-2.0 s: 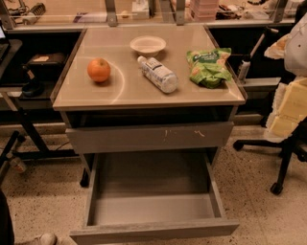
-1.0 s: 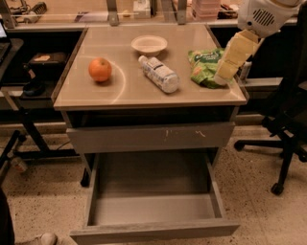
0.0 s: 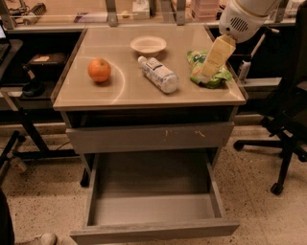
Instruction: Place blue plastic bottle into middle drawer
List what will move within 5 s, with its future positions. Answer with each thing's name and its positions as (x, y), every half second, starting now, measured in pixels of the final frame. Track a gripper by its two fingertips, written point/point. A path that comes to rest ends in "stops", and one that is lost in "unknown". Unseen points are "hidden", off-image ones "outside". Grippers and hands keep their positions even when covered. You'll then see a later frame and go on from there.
robot gripper with yellow fingers: (202, 80)/(224, 37) (189, 79)/(209, 40) (177, 80)/(196, 43) (166, 81)/(184, 45) (155, 78)/(173, 45) (147, 78)/(165, 46) (145, 80)/(163, 51) (145, 82)/(163, 54) (146, 83)/(162, 58) (149, 83)/(161, 63) (151, 83)/(161, 68)

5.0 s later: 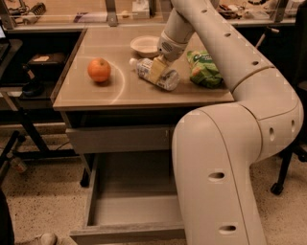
clear plastic bottle with blue label: (156, 74) (159, 76) (163, 78) (173, 88) (177, 95) (180, 100) (182, 111) (181, 139) (179, 152) (173, 163) (164, 178)
robot gripper with yellow fingers: (151, 83)/(161, 68) (155, 85)/(164, 70) (159, 87)/(168, 72) (167, 98)/(177, 83) (171, 106)/(182, 90) (174, 111)/(184, 94) (175, 122)/(186, 105) (173, 150)/(185, 133) (171, 162)/(184, 147) (165, 173)/(179, 158) (155, 186)/(170, 173)

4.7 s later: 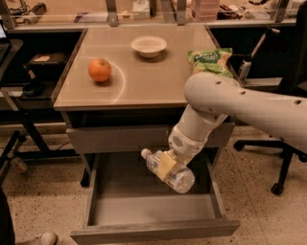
clear plastic bottle with blue label: (169, 171) (161, 181) (159, 184) (156, 188) (153, 191) (153, 193) (152, 193) (153, 191) (153, 189) (156, 193) (156, 194)
robot gripper with yellow fingers: (161, 179)/(175, 166) (153, 189)/(168, 177) (151, 193)/(166, 181) (147, 195)/(164, 185) (144, 197)/(162, 189) (144, 198)/(161, 190) (142, 198)/(161, 191) (143, 196)/(161, 190) (144, 194)/(162, 190) (147, 196)/(165, 193) (147, 197)/(165, 195)

